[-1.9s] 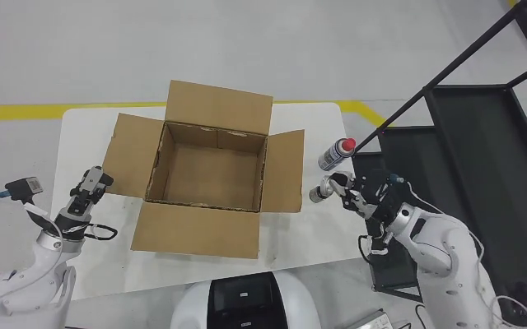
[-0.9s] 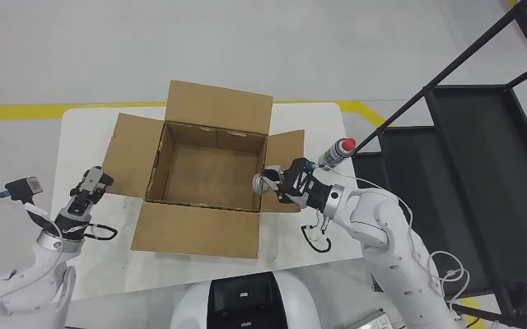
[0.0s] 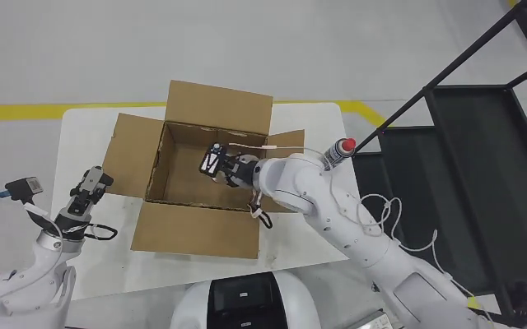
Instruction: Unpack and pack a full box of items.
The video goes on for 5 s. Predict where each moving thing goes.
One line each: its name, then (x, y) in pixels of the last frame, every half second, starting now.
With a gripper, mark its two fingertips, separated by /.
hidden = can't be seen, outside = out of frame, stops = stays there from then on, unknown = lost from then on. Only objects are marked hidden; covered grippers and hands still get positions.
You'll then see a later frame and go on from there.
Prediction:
small white ring: (220, 176) (225, 182) (231, 183) stops
metal cylinder: hidden hidden hidden hidden (319, 193) (319, 193) (319, 193) (318, 192) (322, 186) (315, 170) (263, 158)
robot's right gripper: (220, 166)/(220, 165) (228, 174)/(229, 173) (205, 187)/(224, 148) (280, 195)/(304, 144) (304, 208)/(332, 171) (308, 210)/(337, 184) (304, 207)/(334, 185) (307, 198)/(323, 187) (310, 192)/(324, 182) (319, 177)/(335, 160) (237, 161)/(248, 136)

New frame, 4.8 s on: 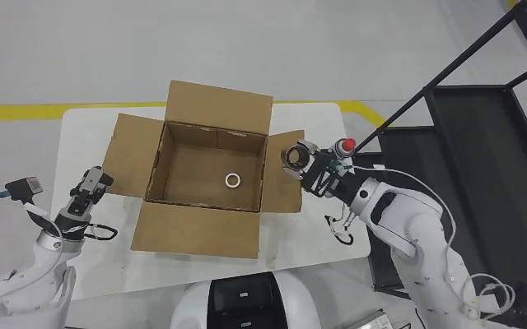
small white ring: (232, 180) (232, 180) (232, 180) hidden (245, 171) stops
metal cylinder: (295, 156) (215, 161) (203, 171) (211, 177) (228, 200) stops
robot's right gripper: (282, 167)/(297, 143) (193, 168)/(200, 145) (194, 179)/(202, 160) (196, 186)/(209, 158) (192, 174)/(210, 128) (282, 185)/(313, 139) (284, 186)/(315, 140) (354, 161)/(398, 146) (329, 172)/(364, 157) (321, 162)/(355, 147) (318, 156)/(347, 145)

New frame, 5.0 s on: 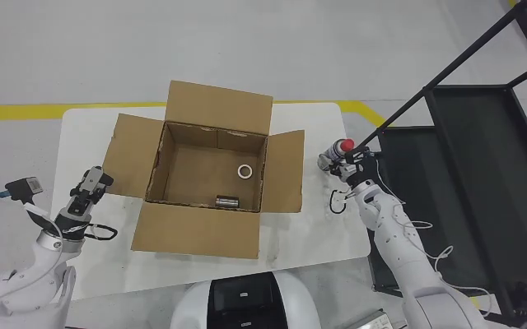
spray can with red cap: (335, 155) (338, 138) (320, 120) (250, 142) (246, 144) (226, 161) (222, 165) (218, 169) (215, 172) stops
robot's left gripper: (104, 169)/(98, 170) (104, 169)/(98, 170) (104, 169)/(98, 170) (104, 169)/(98, 170) (104, 169)/(98, 170) (104, 169)/(98, 170) (104, 169)/(98, 170) (64, 159)/(59, 154) (68, 153)/(73, 138) (103, 145)/(92, 138) (131, 146)/(122, 155)
robot's right gripper: (318, 156)/(347, 145) (328, 137)/(345, 129) (304, 128)/(326, 105) (236, 148)/(252, 126) (236, 149)/(252, 126) (212, 175)/(225, 154) (215, 182)/(228, 164) (193, 171)/(216, 139) (256, 144)/(263, 111) (303, 137)/(311, 124) (307, 148)/(311, 143)

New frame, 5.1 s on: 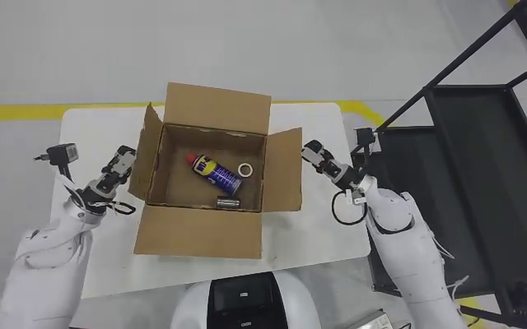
cardboard box: (208, 169) (208, 169) (208, 169) (208, 169) (208, 168) (209, 164) (210, 160) (210, 159) (210, 158) (209, 160) (207, 169)
robot's left gripper: (138, 148)/(132, 157) (163, 157)/(167, 165) (167, 162)/(177, 173) (150, 156)/(155, 164) (107, 151)/(107, 157) (102, 154)/(102, 159) (135, 171)/(136, 182) (160, 177)/(168, 184) (157, 180)/(164, 190) (159, 182)/(168, 192) (160, 183)/(170, 194)
robot's right gripper: (302, 151)/(305, 146) (254, 168)/(258, 157) (222, 187)/(240, 173) (242, 184)/(253, 166) (260, 251)/(269, 233) (253, 239)/(248, 220) (239, 196)/(243, 182) (254, 151)/(261, 142) (249, 125)/(269, 124) (253, 109)/(267, 102) (244, 149)/(254, 123)

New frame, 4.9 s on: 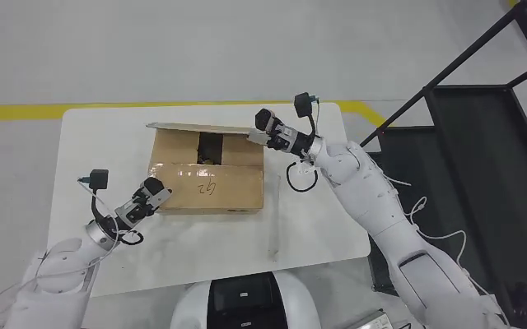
clear tape strip: (275, 215) (275, 215) (275, 215) (275, 215) (275, 215) (277, 203) (277, 203) (277, 203) (277, 203) (277, 203) (282, 168)
robot's left gripper: (160, 183)/(170, 193) (166, 179)/(176, 188) (168, 162)/(177, 165) (167, 163)/(180, 165) (172, 165)/(174, 166) (157, 145)/(152, 142) (166, 148)/(169, 138) (161, 150)/(166, 141) (165, 154)/(170, 146) (167, 155)/(171, 149) (169, 157)/(173, 152)
robot's right gripper: (248, 137)/(257, 116) (233, 179)/(244, 149) (229, 187)/(240, 157) (228, 191)/(239, 160) (230, 171)/(242, 143) (224, 174)/(238, 156) (230, 170)/(243, 151) (255, 187)/(262, 169) (261, 195)/(276, 183) (249, 184)/(267, 179) (265, 156)/(277, 161)

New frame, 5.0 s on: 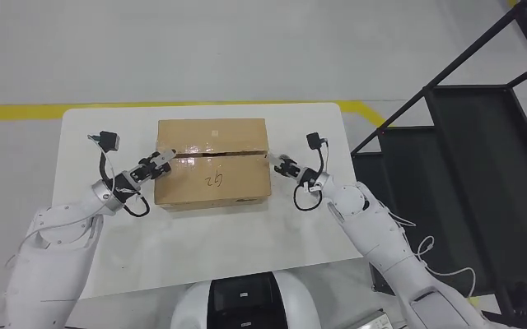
cardboard box: (212, 164) (212, 164) (212, 164) (212, 164) (212, 164) (214, 162) (212, 164) (207, 165) (204, 167) (201, 167) (198, 168)
clear tape strip: (282, 168) (296, 151) (296, 148) (290, 146) (287, 146) (285, 141) (269, 146) (253, 151) (243, 153) (236, 155) (230, 156)
robot's left gripper: (169, 157)/(173, 152) (169, 160)/(174, 156) (168, 161)/(173, 158) (172, 165)/(173, 162) (169, 148)/(169, 140) (168, 153)/(173, 144) (167, 158)/(172, 149) (170, 159)/(174, 151) (170, 161)/(173, 152) (167, 158)/(163, 152) (125, 151)/(107, 144)
robot's right gripper: (265, 156)/(277, 161) (284, 143)/(293, 149) (289, 143)/(293, 145) (284, 138)/(284, 138) (283, 138)/(283, 138) (280, 134)/(280, 134) (251, 142)/(251, 142) (240, 151)/(241, 151) (232, 151)/(232, 151) (226, 154)/(229, 152) (206, 166)/(234, 145)

